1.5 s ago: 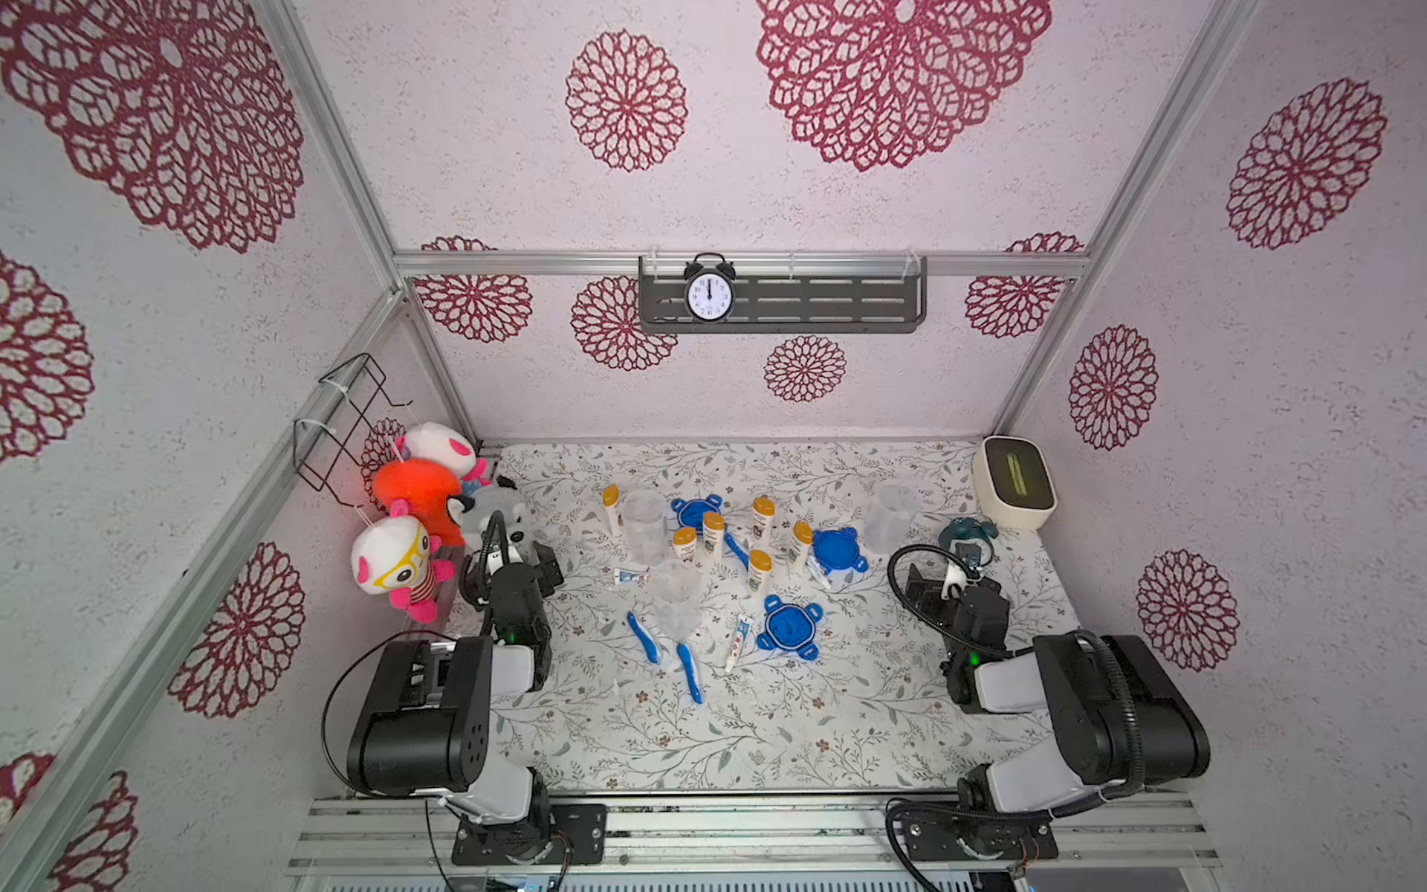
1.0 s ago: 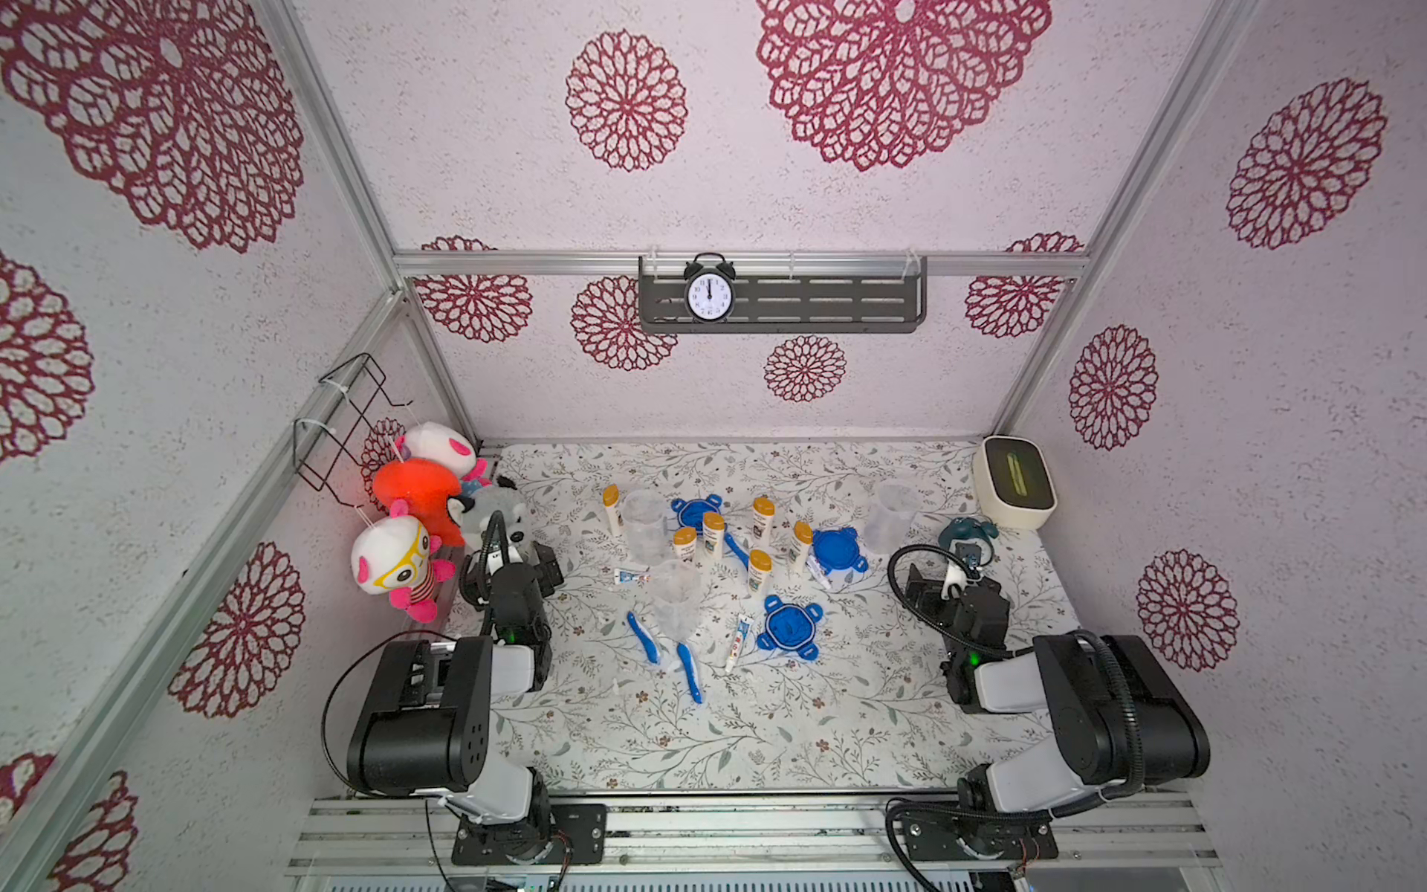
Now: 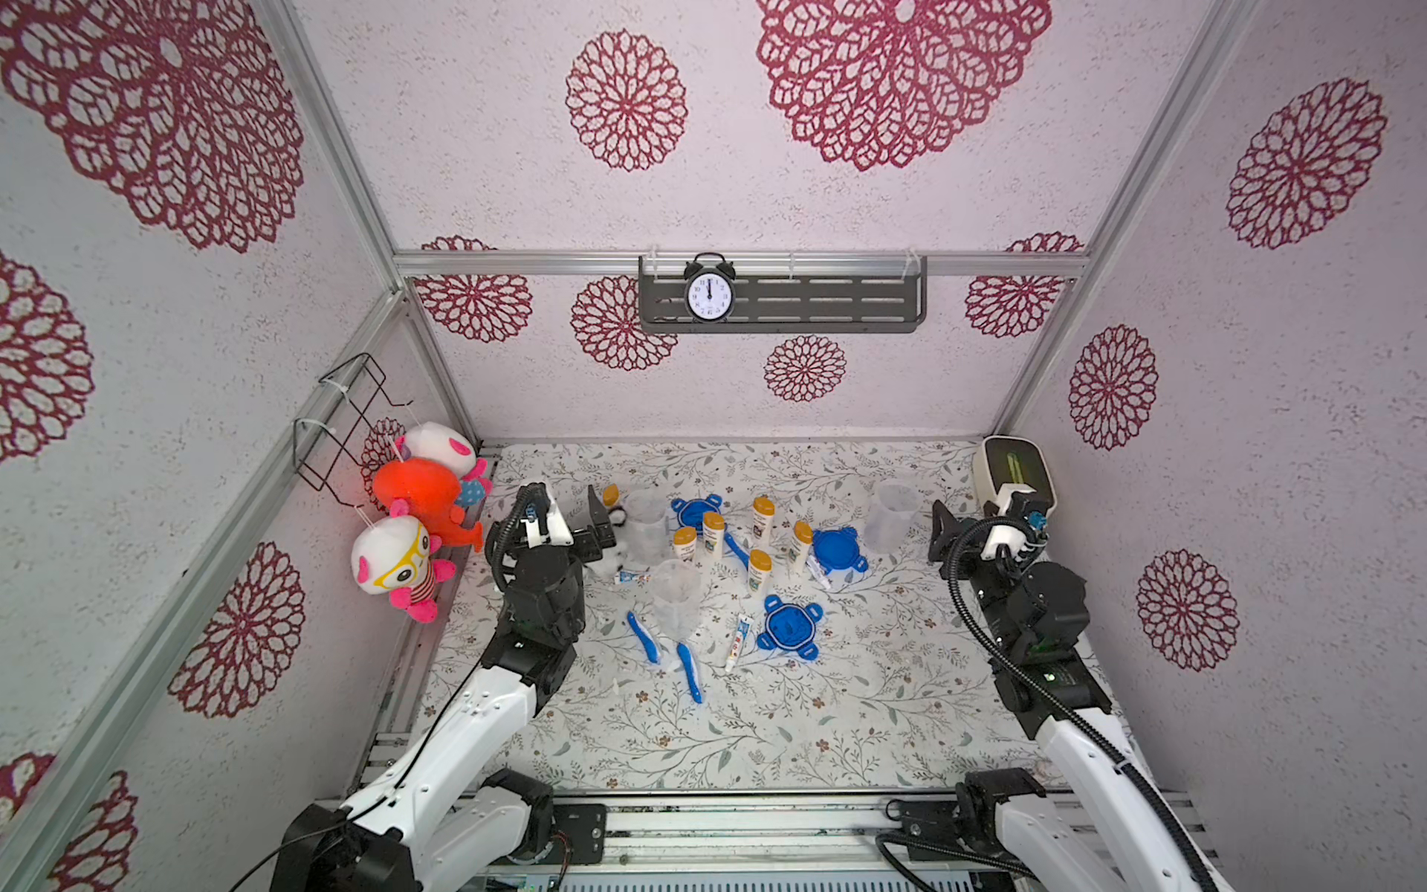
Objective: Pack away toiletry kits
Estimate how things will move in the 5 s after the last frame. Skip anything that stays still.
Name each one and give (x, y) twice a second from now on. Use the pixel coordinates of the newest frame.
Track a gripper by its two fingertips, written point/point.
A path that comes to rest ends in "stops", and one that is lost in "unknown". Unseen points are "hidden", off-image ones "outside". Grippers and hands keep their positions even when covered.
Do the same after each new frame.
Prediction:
grey and white husky plush: (551, 535) (564, 543) (578, 551) (586, 555) (586, 555) (586, 555) (586, 555) (586, 555) (578, 559) (548, 553) (497, 526)
robot's left gripper: (523, 503)/(590, 490) (586, 491)/(647, 499) (577, 500)/(636, 506) (568, 510)/(625, 513) (575, 511)/(631, 515) (552, 522)/(612, 533) (544, 521)/(586, 542) (541, 547)/(579, 567) (546, 565)/(563, 574) (532, 563)/(541, 566) (483, 543)/(490, 541)
robot's right gripper: (932, 505)/(979, 506) (832, 532)/(864, 523) (811, 526)/(839, 516) (798, 527)/(825, 517) (794, 533)/(818, 524) (793, 535)/(820, 524) (794, 540)/(821, 528) (796, 535)/(822, 523) (806, 538)/(833, 527) (821, 522)/(848, 513) (829, 526)/(857, 517)

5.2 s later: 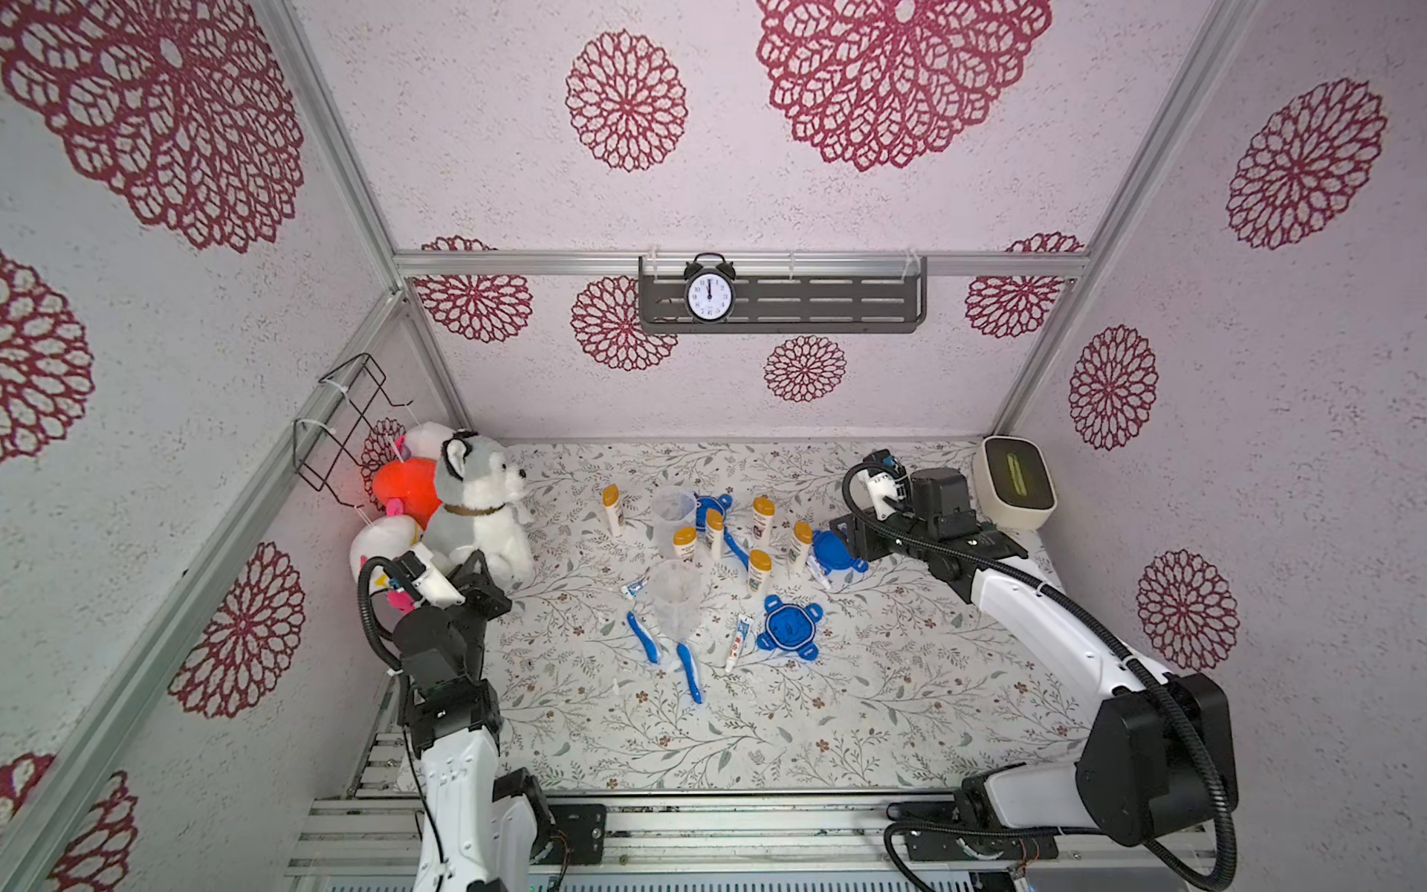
grey and white husky plush: (477, 515) (470, 522) (471, 535) (479, 552) (483, 559) stops
white bottle with orange cap: (800, 544) (800, 544) (800, 544) (800, 544) (800, 544) (800, 544) (800, 544) (800, 544) (800, 544) (800, 544) (833, 531)
robot's left gripper: (474, 556)/(479, 553) (470, 571)/(474, 568) (469, 574)/(474, 570) (476, 599)/(481, 595) (466, 632)/(492, 613) (442, 649)/(489, 613) (450, 634)/(502, 596) (543, 523)/(602, 512) (605, 504)/(657, 508) (634, 505)/(680, 517) (642, 502)/(687, 516)
robot's right gripper: (831, 525)/(860, 516) (840, 531)/(868, 523) (841, 532)/(869, 524) (841, 532)/(868, 526) (841, 532)/(869, 525) (840, 532)/(869, 525) (840, 530)/(869, 523) (828, 540)/(856, 533) (804, 533)/(830, 528) (791, 533)/(815, 529) (811, 528)/(823, 525)

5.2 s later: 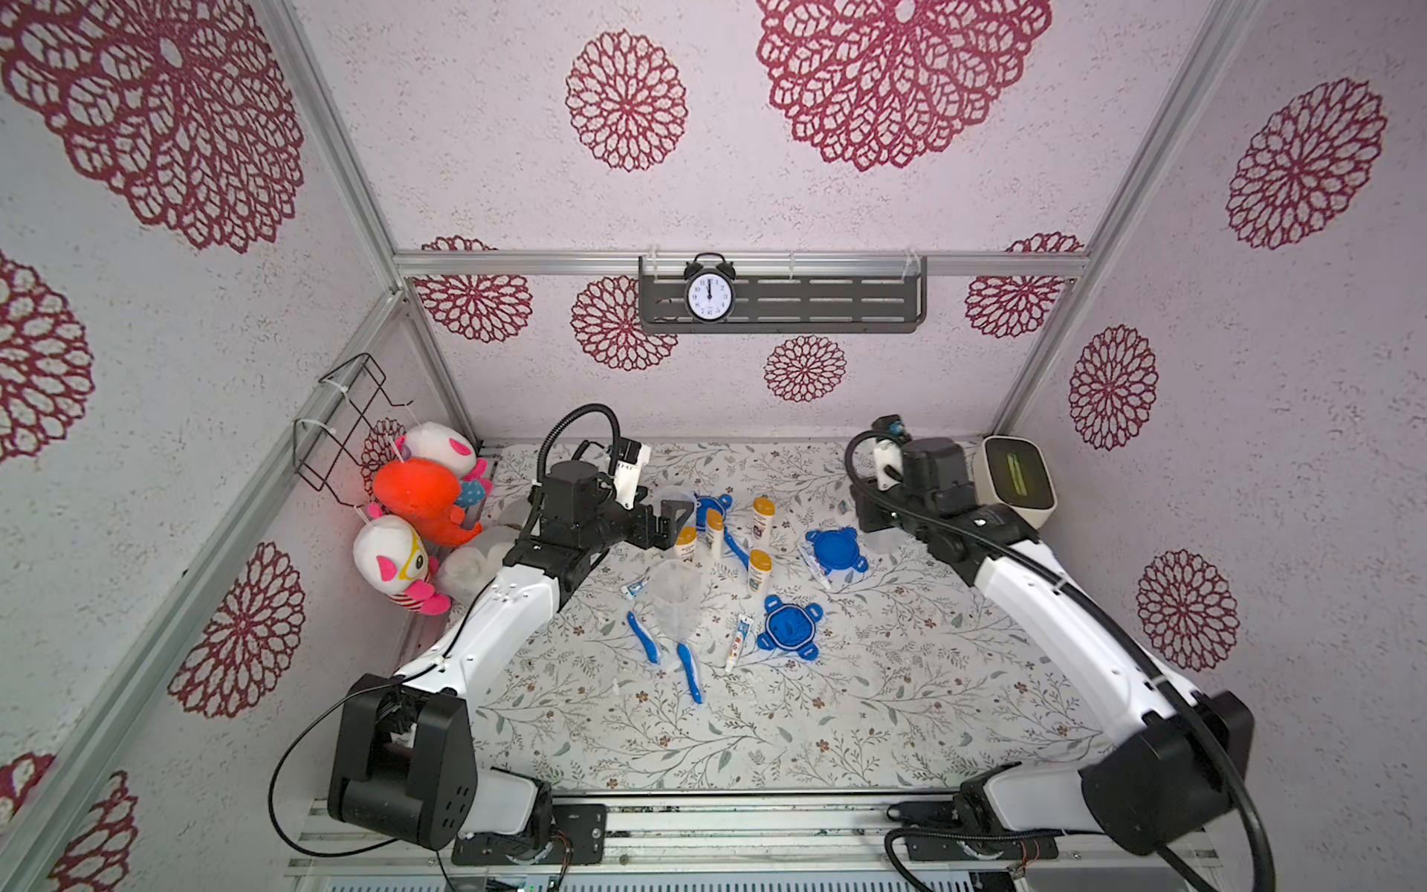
white bottle with orange cap: (854, 522) (884, 503) (890, 506) (883, 520) stops
robot's right gripper: (855, 490)/(868, 488) (908, 473)/(922, 473) (901, 476)/(914, 476) (886, 497)/(901, 496) (886, 484)/(913, 483) (780, 498)/(801, 486) (768, 496)/(790, 484) (772, 495)/(796, 485) (762, 508)/(784, 499) (753, 505)/(769, 498) (768, 508)/(777, 503)

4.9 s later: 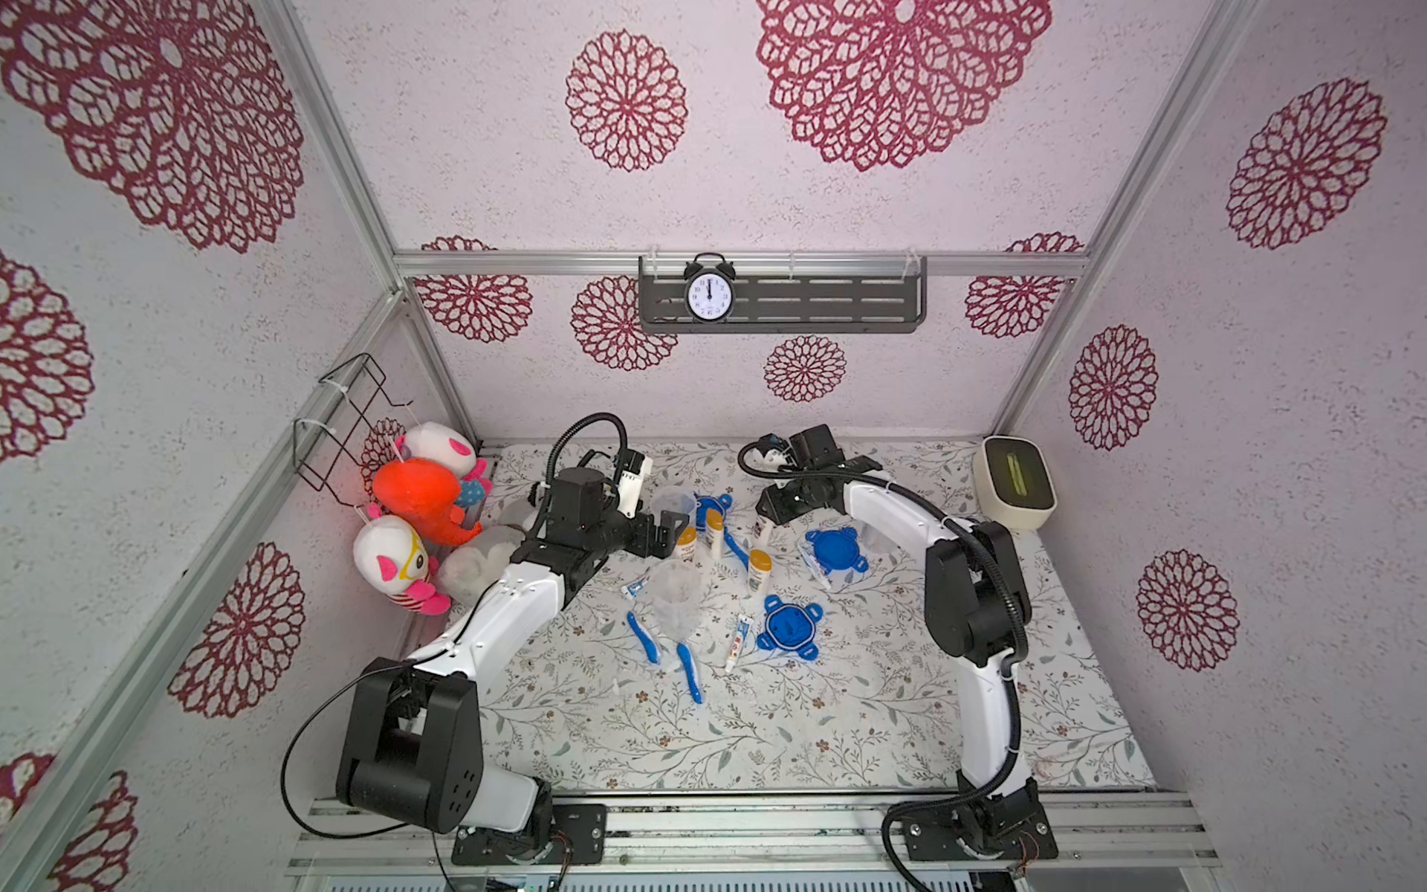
white bottle with orange cap: (763, 522) (852, 483) (887, 484) (897, 499) (890, 512) (891, 517) (887, 521) (885, 524) (885, 524) (888, 524) hidden
robot's left gripper: (643, 504)/(688, 520) (682, 476)/(726, 495) (700, 480)/(742, 501) (697, 486)/(740, 508) (696, 488)/(738, 511) (692, 498)/(734, 521) (689, 500)/(732, 523) (687, 503)/(730, 526) (686, 501)/(729, 524) (685, 501)/(729, 524) (672, 502)/(717, 524)
robot's right gripper: (758, 509)/(768, 505) (839, 458)/(850, 455) (906, 458)/(920, 456) (909, 471)/(923, 470) (895, 487)/(908, 486) (893, 501)/(904, 499) (888, 504)/(897, 498) (884, 503)/(900, 493) (881, 503)/(898, 492) (898, 482)/(920, 472) (825, 547)/(846, 542)

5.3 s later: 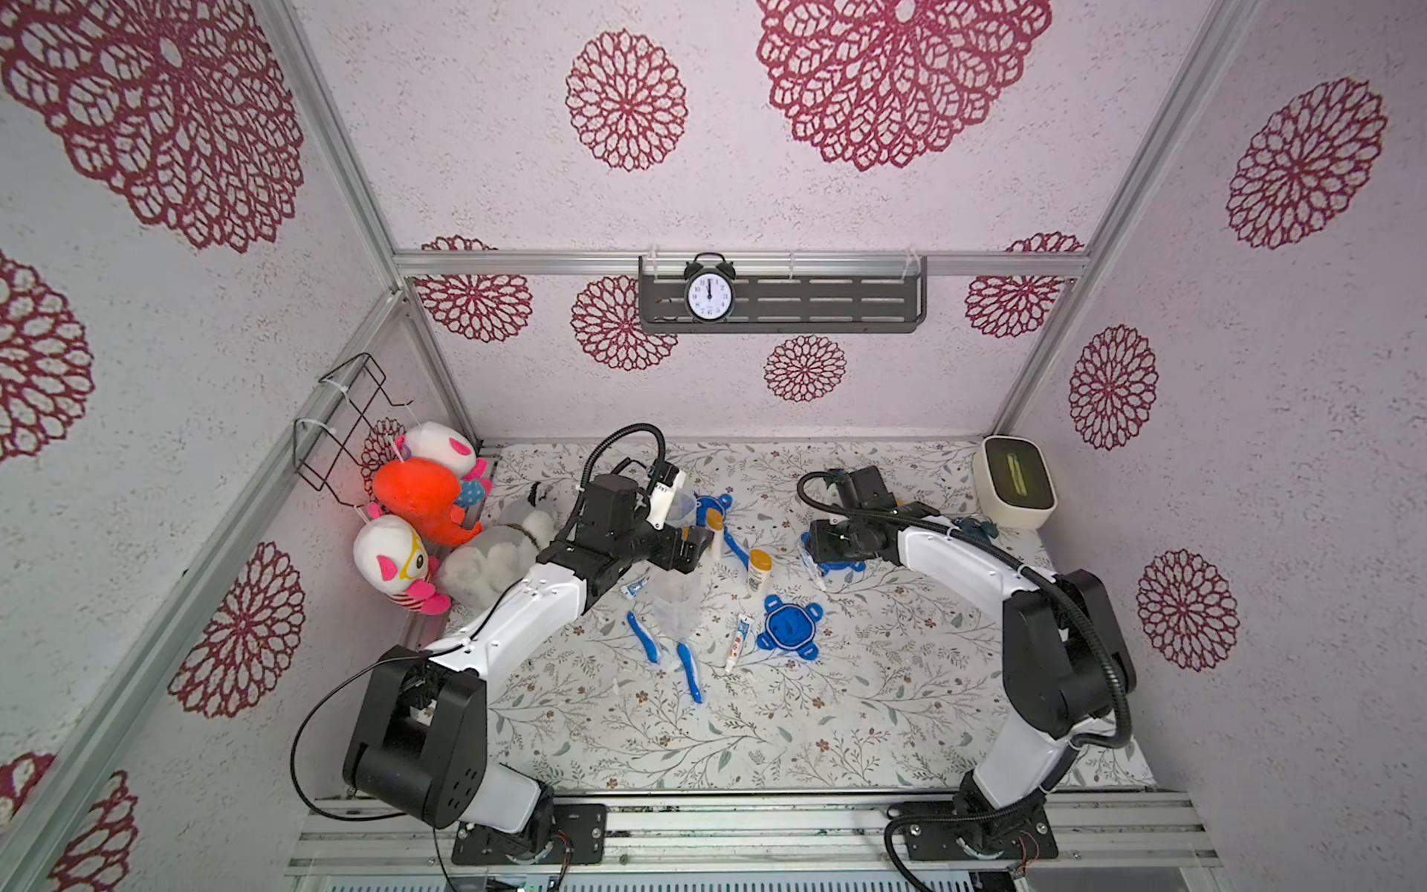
robot's left gripper: (666, 515)/(711, 536) (665, 516)/(710, 538) (665, 516)/(710, 537) (665, 516)/(710, 537) (666, 513)/(711, 534) (667, 512)/(712, 534) (678, 507)/(720, 530) (678, 506)/(720, 529) (660, 508)/(704, 523) (595, 574)/(645, 569) (599, 649)/(628, 630)
robot's right gripper: (807, 546)/(828, 546) (799, 546)/(816, 546) (803, 550)/(812, 549) (811, 543)/(812, 543) (902, 453)/(904, 453) (906, 451)/(908, 451) (899, 469)/(901, 469) (895, 477)/(908, 476) (899, 476)/(924, 475) (878, 523)/(897, 525) (848, 543)/(863, 545)

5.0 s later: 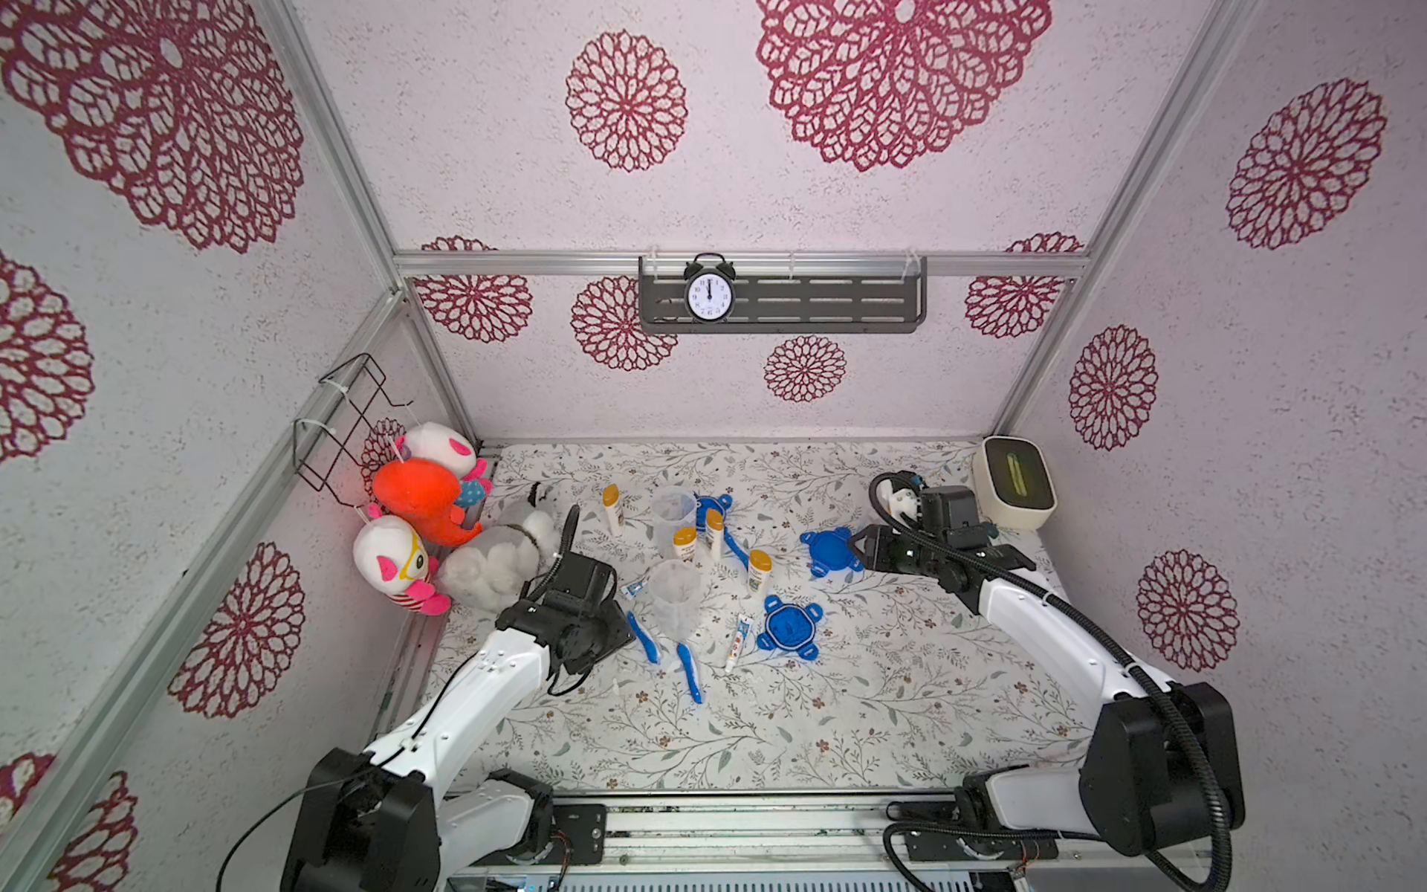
blue toothbrush: (640, 633) (640, 633) (639, 635) (633, 642) (628, 650) (606, 615) (641, 516) (712, 468) (769, 470) (779, 476) (818, 500)
robot's left gripper: (599, 649)/(628, 630) (616, 639)/(637, 619) (622, 631)/(641, 615) (626, 628)/(639, 617) (619, 637)/(629, 628) (590, 611)/(599, 602) (577, 483)/(588, 478) (717, 432)/(727, 430) (766, 440)/(776, 440) (776, 447)/(786, 447) (759, 452)/(793, 454)
robot's right gripper: (848, 543)/(863, 545) (839, 545)/(853, 547) (841, 551)/(856, 552) (851, 549)/(866, 550) (858, 547)/(873, 548) (839, 537)/(853, 538) (784, 514)/(797, 510) (766, 496)/(781, 491) (773, 476)/(788, 473) (776, 470)/(782, 469) (800, 491)/(806, 490)

